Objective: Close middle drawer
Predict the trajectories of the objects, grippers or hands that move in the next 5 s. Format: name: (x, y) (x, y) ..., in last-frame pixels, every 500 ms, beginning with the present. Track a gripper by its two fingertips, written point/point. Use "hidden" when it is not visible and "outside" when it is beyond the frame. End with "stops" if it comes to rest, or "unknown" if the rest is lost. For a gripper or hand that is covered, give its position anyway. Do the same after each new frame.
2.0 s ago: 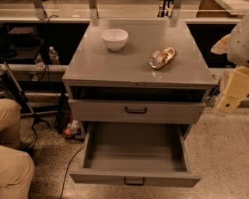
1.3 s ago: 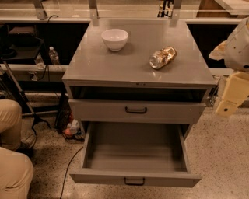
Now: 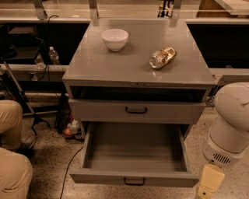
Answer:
robot gripper: (201, 197)/(198, 186) (199, 197)/(197, 186) (196, 197)/(195, 189) (194, 197)/(193, 191) (189, 197)/(191, 194) (183, 197)/(182, 193) (181, 197)/(179, 192) (175, 193)/(174, 189) (169, 189)/(168, 184) (163, 184)/(161, 180) (160, 181)/(159, 177)

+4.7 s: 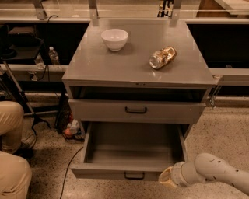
grey drawer with black handle: (135, 150) (135, 149) (135, 147) (135, 143) (135, 136) (135, 136) (135, 136) (135, 135) (135, 133) (135, 130) (135, 130)
robot gripper: (160, 182)/(159, 178) (160, 181)/(159, 177) (161, 179)/(160, 175) (160, 171)/(159, 168) (159, 166)/(159, 162) (159, 164)/(159, 161) (159, 161)/(159, 157) (159, 156)/(159, 153) (159, 152)/(159, 148) (159, 148)/(159, 144) (158, 145)/(159, 142)

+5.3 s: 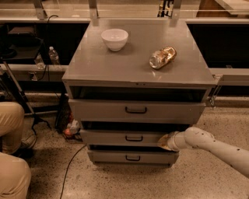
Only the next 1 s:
robot gripper: (158, 145)/(159, 142) (163, 151)/(164, 147) (173, 162)/(173, 158)

